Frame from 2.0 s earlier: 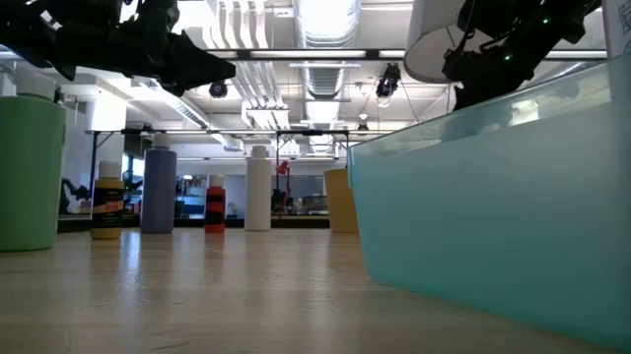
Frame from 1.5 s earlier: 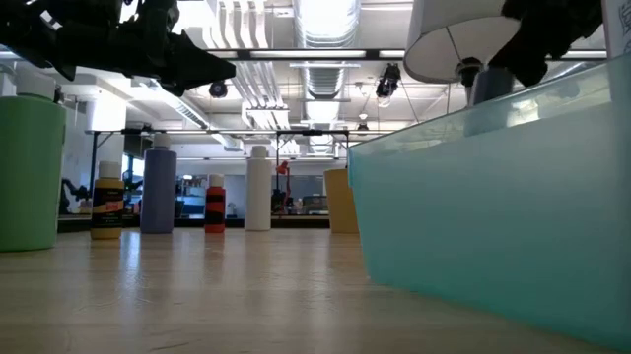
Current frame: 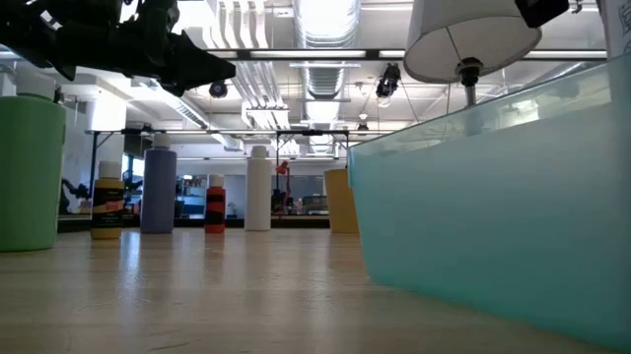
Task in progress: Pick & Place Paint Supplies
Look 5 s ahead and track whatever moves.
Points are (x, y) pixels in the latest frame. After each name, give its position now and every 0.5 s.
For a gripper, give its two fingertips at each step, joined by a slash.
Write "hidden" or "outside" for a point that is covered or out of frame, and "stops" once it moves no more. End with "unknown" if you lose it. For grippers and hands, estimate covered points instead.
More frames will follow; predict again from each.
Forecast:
robot's right gripper: outside outside outside outside outside outside outside outside outside (480, 15)/(463, 33) (423, 90)/(421, 101)

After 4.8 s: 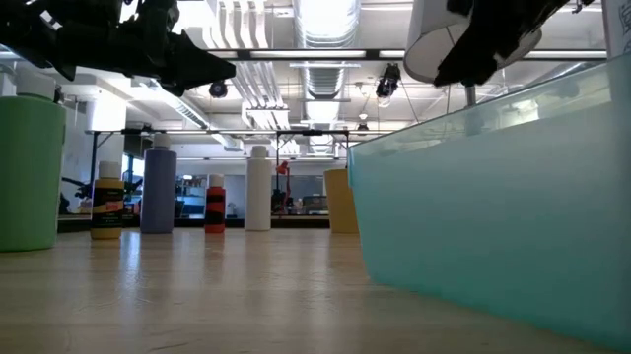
robot's right gripper: (438, 71)/(433, 83) (407, 114)/(408, 123) (380, 136)/(384, 142) (385, 153)/(392, 159) (386, 167)/(396, 173) (387, 170)/(398, 175) (387, 171)/(400, 177) (388, 188)/(399, 191) (385, 183)/(395, 187) stops

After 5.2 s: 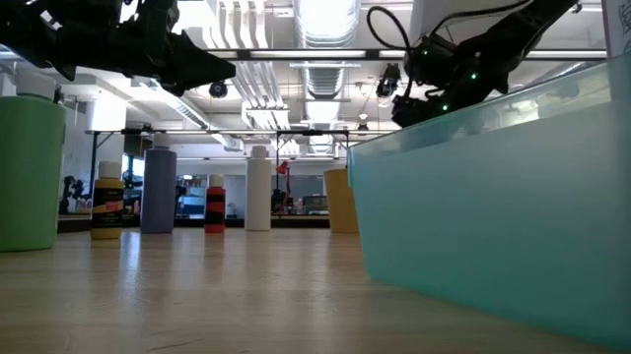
small purple paint bottle: hidden (431, 134) (501, 86) (552, 57) (597, 67) hidden hidden hidden hidden hidden hidden
robot's right gripper: (390, 177)/(394, 179) (427, 108)/(428, 112) (500, 56)/(489, 66) (559, 15)/(536, 31) (606, 20)/(573, 37) outside outside outside outside outside outside

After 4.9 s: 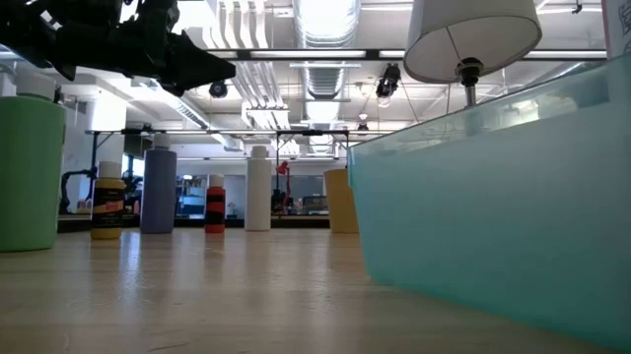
robot's right gripper: outside outside outside outside outside (572, 5)/(569, 7) (582, 23)/(582, 23) stops

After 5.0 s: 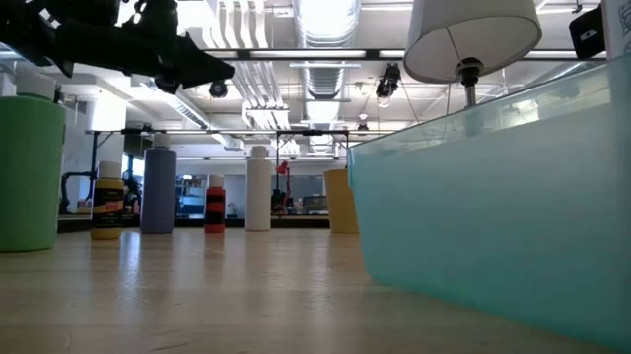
robot's left gripper: (232, 73)/(233, 70) (237, 29)/(238, 23) (241, 8)/outside outside outside outside outside outside outside outside outside

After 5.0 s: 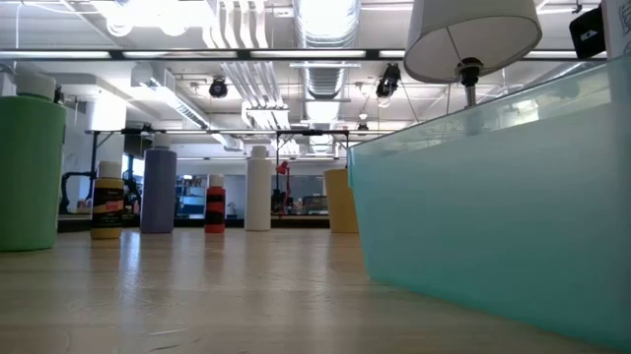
large green paint bottle: hidden hidden hidden hidden hidden hidden hidden hidden (136, 131) (213, 85) (271, 77)
robot's right gripper: (583, 21)/(583, 21) (583, 21)/(583, 21) (583, 21)/(583, 21) (583, 21)/(583, 21) (583, 21)/(583, 21) (583, 21)/(583, 21) (583, 21)/(583, 21) (583, 21)/(583, 21) (583, 21)/(583, 21) outside outside

